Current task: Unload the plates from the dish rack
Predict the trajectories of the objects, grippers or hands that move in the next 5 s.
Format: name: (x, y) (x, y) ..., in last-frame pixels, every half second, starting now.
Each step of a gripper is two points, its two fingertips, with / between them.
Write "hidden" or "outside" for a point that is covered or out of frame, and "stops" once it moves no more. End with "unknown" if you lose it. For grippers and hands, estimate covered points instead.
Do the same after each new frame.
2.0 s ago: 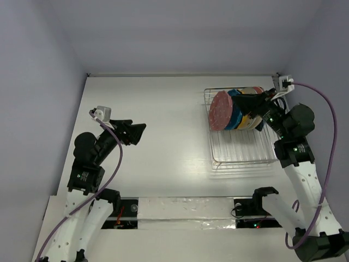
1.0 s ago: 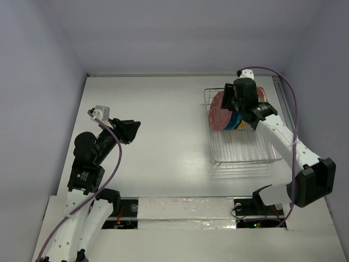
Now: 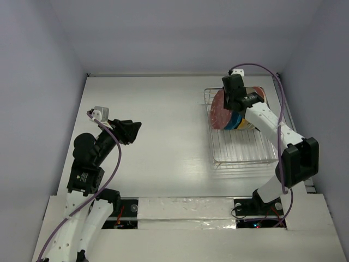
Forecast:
pink polka-dot plate: (221, 109) (224, 90) (159, 104) (133, 113) (130, 117) (131, 121) stops
right gripper: (224, 108)/(227, 109) (232, 94)/(234, 96) (170, 100)/(172, 102) (143, 110)/(145, 112) (136, 113)/(146, 117) (157, 109)/(167, 114) (207, 95)/(211, 97) (229, 109)/(234, 111) (225, 106)/(232, 109) (221, 106)/(227, 109) (225, 108)/(228, 109)

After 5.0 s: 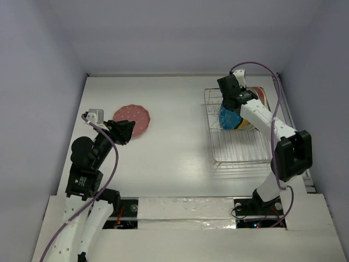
blue polka-dot plate: (232, 110) (235, 106) (236, 105) (236, 100) (229, 102) (185, 96) (143, 110) (131, 118) stops
right gripper: (225, 108)/(228, 109) (231, 107)/(234, 108) (233, 106)/(236, 108) (242, 104)/(245, 106) (240, 105)/(243, 106) (203, 93)/(206, 96) (159, 104)/(161, 106) (146, 114)/(148, 115) (146, 116)/(148, 118) (141, 111)/(150, 117) (166, 105)/(169, 108)

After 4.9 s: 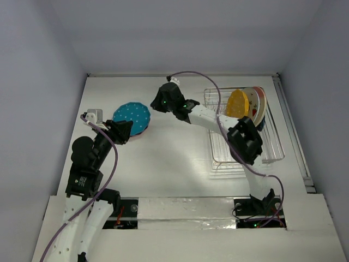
yellow polka-dot plate: (238, 110) (238, 110) (238, 110) (238, 110) (238, 107) (240, 97) (217, 97) (163, 105) (138, 111) (131, 115) (130, 117)
right gripper: (151, 105)/(153, 108) (230, 103)/(233, 107) (231, 105)/(237, 109) (233, 107)/(238, 110) (235, 104)/(238, 106) (243, 99)/(245, 100) (228, 96)/(230, 100) (175, 100)/(178, 103) (150, 107)/(153, 109) (143, 113)/(146, 114) (138, 111)/(148, 116)

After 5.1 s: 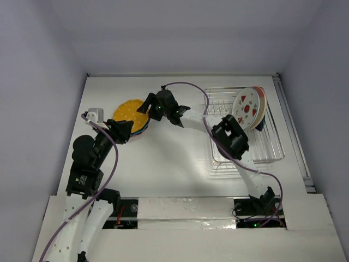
white watermelon-pattern plate: (245, 109) (245, 109) (245, 109) (245, 109) (247, 108) (250, 104) (225, 105) (187, 111) (175, 122) (171, 128) (173, 130)
right gripper: (137, 111)/(148, 117) (147, 103)/(152, 108) (227, 102)/(231, 106) (240, 112)/(245, 115) (245, 114)/(248, 117) (249, 113)/(252, 115) (231, 110)/(233, 112) (200, 107)/(202, 110) (187, 117)/(190, 120) (184, 124)/(187, 127) (202, 120)/(205, 123)

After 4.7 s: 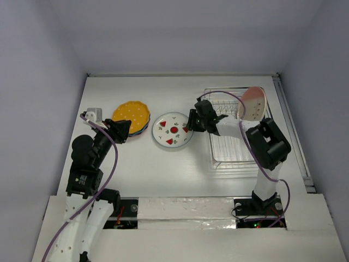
pink and cream plate: (252, 108) (252, 108) (252, 108) (251, 108) (251, 108) (252, 108) (255, 107) (256, 108) (253, 108) (244, 109) (235, 109)
right gripper: (186, 128)/(190, 130) (212, 115)/(216, 118) (241, 106)/(245, 110) (247, 111)/(251, 115) (251, 112)/(255, 116) (252, 110)/(255, 113) (254, 110)/(257, 113) (254, 109)/(258, 112) (253, 108)/(256, 111) (249, 103)/(251, 106) (244, 97)/(246, 101)

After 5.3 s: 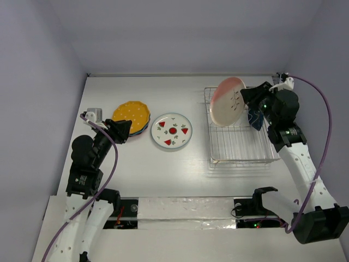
pink and cream plate: (228, 102) (194, 107) (174, 120) (171, 125) (170, 128) (171, 130) stops
right gripper: (240, 91)/(242, 94) (206, 92)/(208, 95) (183, 104)/(186, 106) (180, 110)/(182, 113) (181, 115)/(184, 117) (183, 120)/(187, 123) (182, 123)/(190, 126) (185, 120)/(193, 124) (195, 112)/(199, 117) (230, 109)/(236, 116) (243, 110)/(250, 114)

